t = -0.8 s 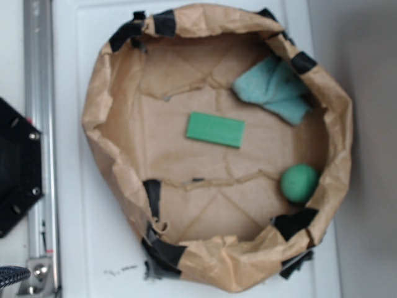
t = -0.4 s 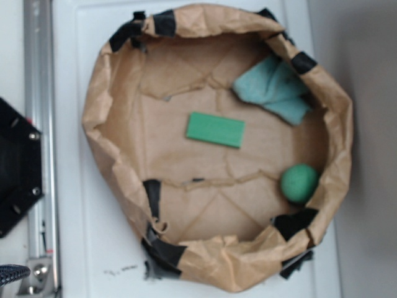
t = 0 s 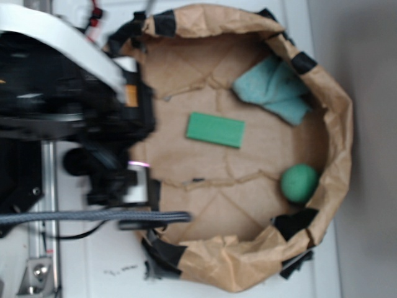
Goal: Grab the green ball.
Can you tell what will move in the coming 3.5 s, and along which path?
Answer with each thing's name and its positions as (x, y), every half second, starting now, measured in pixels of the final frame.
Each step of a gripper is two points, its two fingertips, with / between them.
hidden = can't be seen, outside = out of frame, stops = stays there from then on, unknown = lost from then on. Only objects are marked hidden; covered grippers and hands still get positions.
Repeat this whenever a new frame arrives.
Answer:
green ball: (300, 184) (300, 184) hidden hidden hidden (277, 142) hidden hidden
black robot gripper: (140, 84)/(136, 155) (247, 120)/(235, 184) (290, 146)/(282, 202) (303, 161)/(299, 201) (295, 153)/(289, 189) (281, 126)/(276, 166) (226, 92)/(222, 139) (200, 72)/(196, 122)

